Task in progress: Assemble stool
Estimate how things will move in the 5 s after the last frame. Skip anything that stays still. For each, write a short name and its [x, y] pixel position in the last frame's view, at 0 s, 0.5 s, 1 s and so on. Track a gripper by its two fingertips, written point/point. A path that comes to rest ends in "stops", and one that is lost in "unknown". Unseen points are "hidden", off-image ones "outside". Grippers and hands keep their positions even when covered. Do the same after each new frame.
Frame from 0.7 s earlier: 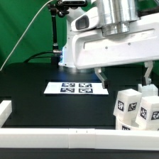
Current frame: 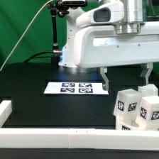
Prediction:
white tagged stool leg: [127, 107] [127, 107] [127, 107] [126, 107] [126, 108] [124, 107] [123, 106] [123, 105] [122, 104] [123, 104] [124, 103]
white tagged stool leg: [149, 114] [149, 114] [149, 114] [149, 114] [149, 115] [149, 115] [149, 114] [149, 112] [149, 111] [143, 114] [140, 115]
white tagged stool leg: [148, 100] [148, 100] [148, 100] [147, 100] [150, 100] [150, 100] [150, 100] [150, 100] [151, 100] [152, 104] [153, 106]
gripper: [111, 89]/[139, 86] [111, 92]/[138, 88] [110, 96]/[136, 93] [117, 96]/[130, 95] [117, 96]/[132, 95] [118, 95]/[134, 96] [119, 94]/[131, 96] [120, 94]/[128, 95] [127, 92]/[127, 93] [133, 92]/[125, 93] [133, 92]/[124, 94]

